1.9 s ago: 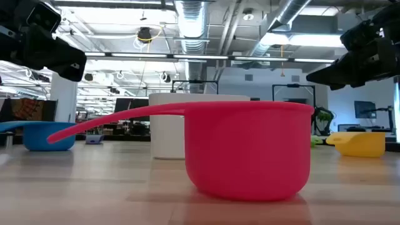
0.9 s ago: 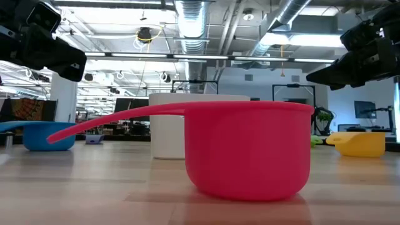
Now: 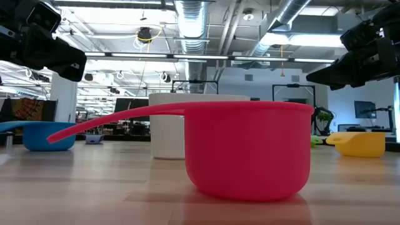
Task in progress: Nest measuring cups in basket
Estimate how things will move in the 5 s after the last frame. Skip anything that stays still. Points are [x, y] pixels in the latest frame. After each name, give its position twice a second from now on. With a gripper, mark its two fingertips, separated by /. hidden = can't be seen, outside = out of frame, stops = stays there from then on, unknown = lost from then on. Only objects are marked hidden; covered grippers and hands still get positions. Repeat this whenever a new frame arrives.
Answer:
robot's left gripper: [80, 56]/[80, 56] [80, 56]/[80, 56] [80, 56]/[80, 56] [80, 56]/[80, 56] [85, 47]/[85, 47] [102, 56]/[102, 56] [101, 59]/[101, 59] [116, 58]/[113, 53] [117, 47]/[115, 42] [130, 53]/[129, 48] [132, 56]/[132, 53]
robot's right gripper: [308, 80]/[306, 81] [308, 80]/[306, 81] [308, 80]/[306, 81] [308, 80]/[306, 81] [308, 80]/[306, 81] [304, 71]/[303, 73] [302, 62]/[301, 66] [304, 54]/[302, 59] [289, 47]/[289, 52] [251, 43]/[252, 49] [229, 55]/[235, 73]

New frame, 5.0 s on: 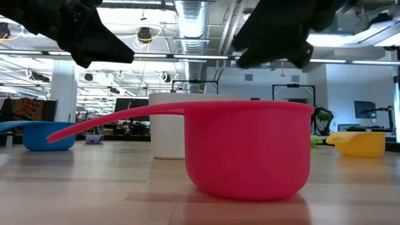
red measuring cup: [235, 145] [235, 145] [239, 144] [203, 102] [156, 54] [74, 0] [34, 0] hidden hidden hidden hidden
robot's left gripper: [132, 56]/[132, 53] [130, 61]/[130, 58] [130, 62]/[130, 60] [126, 63]/[125, 59] [75, 28]/[68, 17] [77, 46]/[74, 39] [85, 52]/[82, 46] [80, 56]/[77, 50] [80, 58]/[77, 53] [83, 60]/[81, 55] [71, 60]/[68, 52]
robot's right gripper: [229, 55]/[235, 73] [237, 104]/[241, 113] [250, 129]/[250, 131] [239, 107]/[238, 108] [158, 32]/[158, 32] outside outside/[51, 0] outside outside outside [23, 15]/[37, 29]

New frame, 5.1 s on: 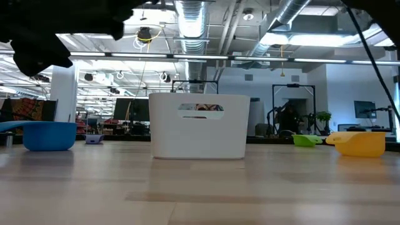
blue measuring cup: [44, 134] [44, 134] [44, 134] [44, 134] [44, 134] [44, 134] [44, 134] [44, 134] [44, 134] [43, 126] [19, 72]
robot's left gripper: [71, 60]/[69, 52] [87, 53]/[87, 47] [106, 68]/[107, 65] [114, 76]/[116, 75] [93, 75]/[96, 72] [57, 111]/[62, 109] [51, 114]/[54, 114] [55, 116]/[60, 116] [52, 130]/[54, 130] [52, 121]/[52, 121] [53, 83]/[53, 83]
robot's right gripper: [35, 17]/[47, 29] [143, 12]/[143, 23] [205, 20]/[206, 30] [219, 37]/[219, 45] [226, 46]/[229, 51] [229, 60]/[238, 66] [224, 59]/[232, 66] [223, 65]/[229, 72] [230, 60]/[236, 67] [240, 64]/[245, 69] [249, 75]/[253, 78]

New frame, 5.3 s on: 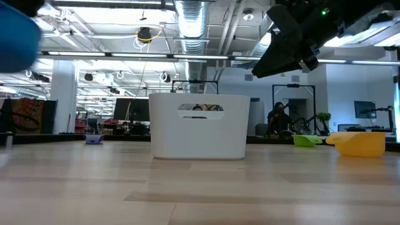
robot's left gripper: outside outside outside [14, 77]/[13, 74] [130, 59]/[129, 55] [180, 64]/[182, 59] [186, 91]/[189, 87] [153, 62]/[153, 56] [96, 57]/[95, 52] [5, 73]/outside outside
robot's right gripper: [252, 73]/[256, 76] [253, 70]/[258, 73] [255, 71]/[259, 73] [258, 69]/[263, 73] [265, 60]/[269, 67] [309, 71]/[313, 77] [358, 107]/[364, 107] [340, 112]/[350, 113] [345, 127]/[354, 125] [323, 115]/[331, 116] [355, 128]/[362, 124]

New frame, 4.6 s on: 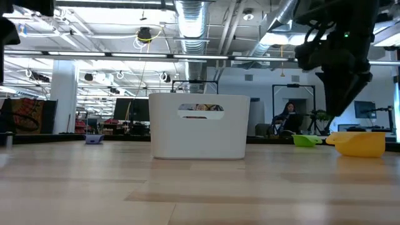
yellow measuring cup: [358, 144] [358, 144] [351, 133] [333, 119] [273, 96] [212, 73] [177, 62] [163, 59] [162, 60] [124, 51] [27, 34]
robot's left gripper: outside [3, 94]/outside [19, 91]/[15, 89] [45, 75]/[43, 70] [104, 37]/[105, 28] [132, 35]/[136, 28] [155, 37]/[160, 32] [160, 48]/[163, 47] [161, 57]/[162, 57] [137, 45]/[137, 45] [36, 25]/[36, 25]
robot's right gripper: [328, 118]/[335, 118] [362, 133]/[368, 129] [367, 145]/[370, 143] [322, 110]/[322, 110] [272, 60]/[272, 60] [210, 64]/[211, 65] [175, 61]/[175, 61] [169, 50]/[170, 50] [170, 47]/[171, 47] [166, 41]/[175, 45] [173, 22]/[188, 30]

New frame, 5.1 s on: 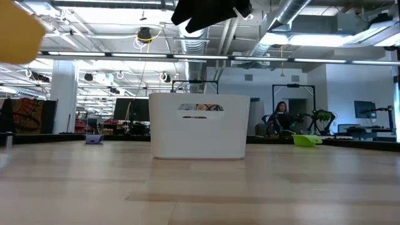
robot's left gripper: [11, 37]/[11, 37] outside outside outside outside outside outside outside outside outside outside
robot's right gripper: [174, 23]/[188, 31] [172, 26]/[187, 34] [171, 28]/[186, 36] [171, 28]/[186, 36] [171, 28]/[186, 36] [177, 37]/[190, 42] [183, 44]/[192, 47] [186, 45]/[192, 47] [185, 45]/[191, 47] [186, 44]/[192, 46] [186, 42]/[192, 44]

